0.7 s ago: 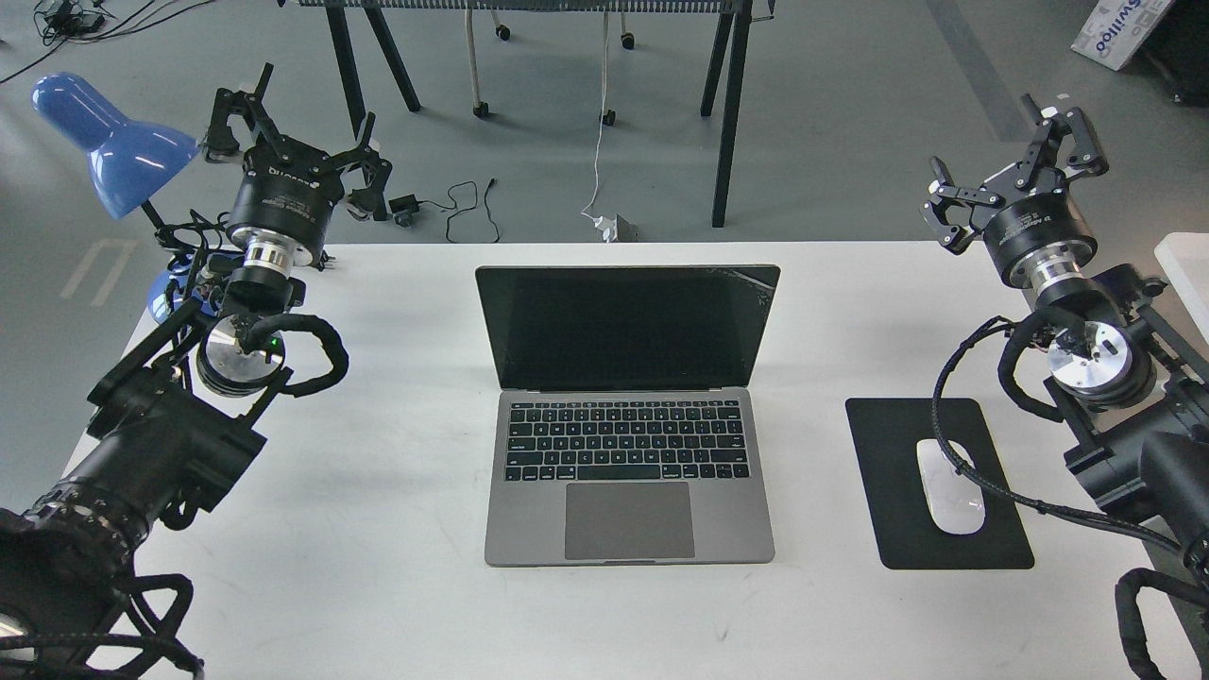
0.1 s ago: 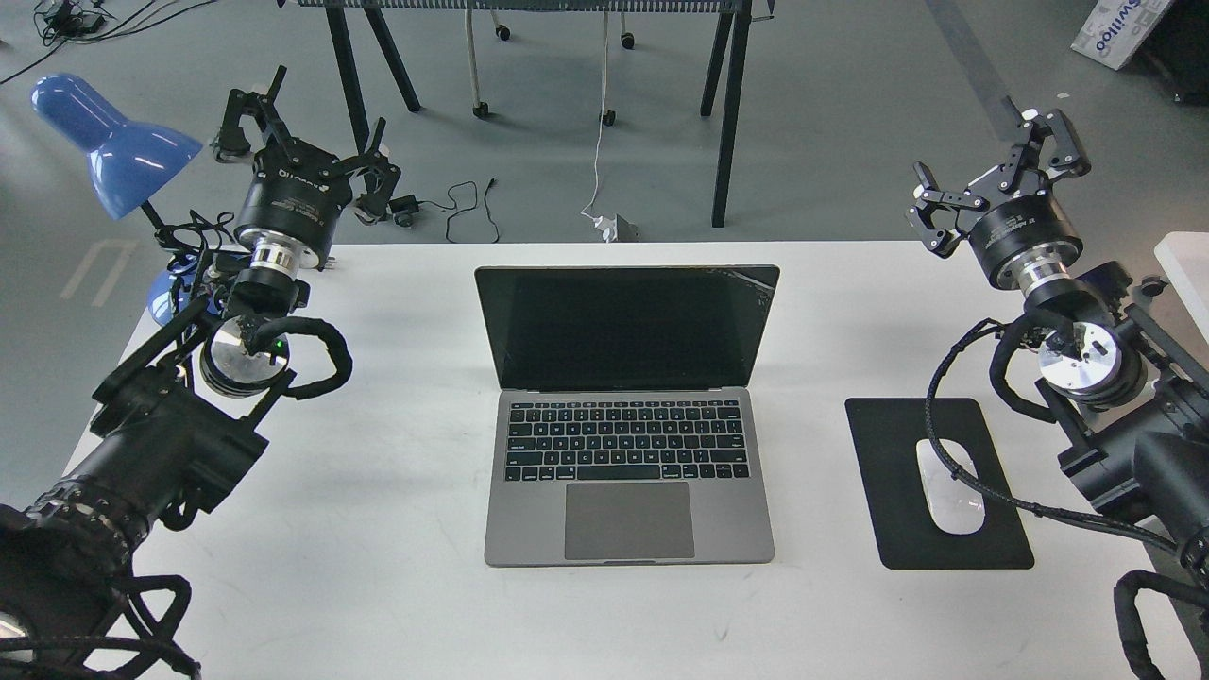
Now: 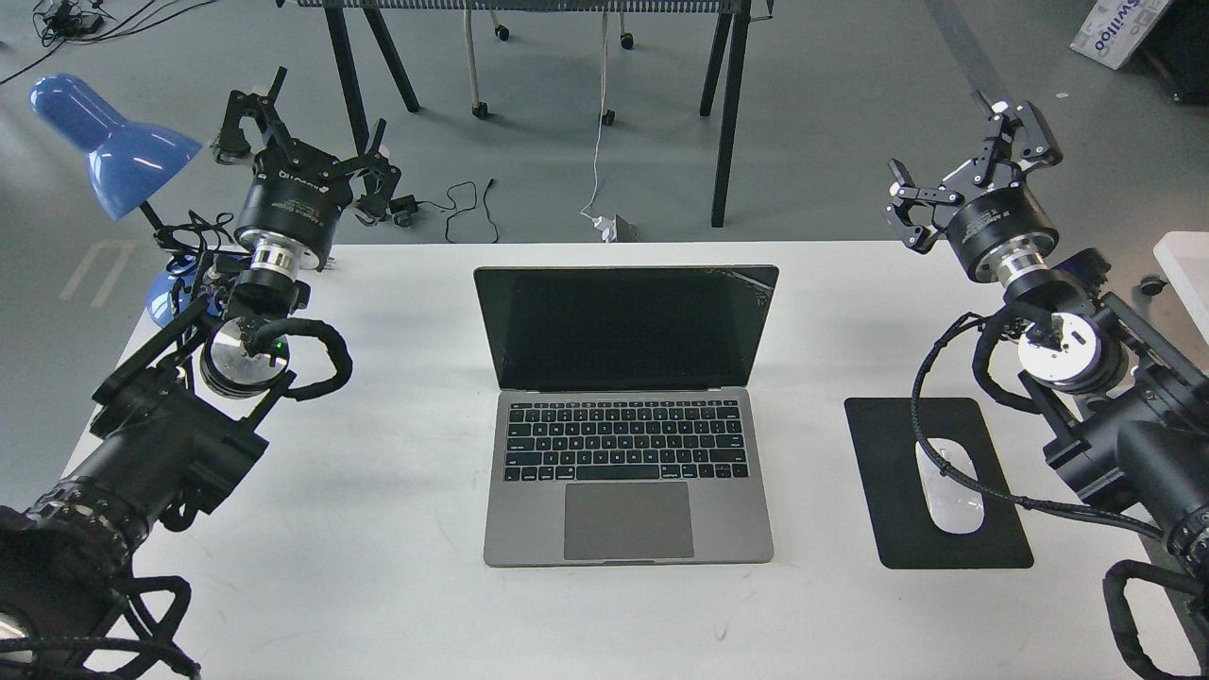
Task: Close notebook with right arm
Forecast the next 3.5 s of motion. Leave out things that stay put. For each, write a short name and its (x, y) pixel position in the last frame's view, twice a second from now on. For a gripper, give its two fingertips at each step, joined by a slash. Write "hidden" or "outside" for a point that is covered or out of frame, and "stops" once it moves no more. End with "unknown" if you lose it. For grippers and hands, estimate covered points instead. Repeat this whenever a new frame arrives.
grey laptop: (627, 416) (628, 419) (629, 425) (629, 450) (629, 473) stops
robot's right gripper: (976, 97)/(898, 160) (839, 82)/(774, 149) (795, 137)/(738, 208) (776, 209)/(729, 283) (737, 311)/(710, 385) (707, 391)/(698, 465) (716, 400)/(708, 472) (784, 244)/(745, 317)

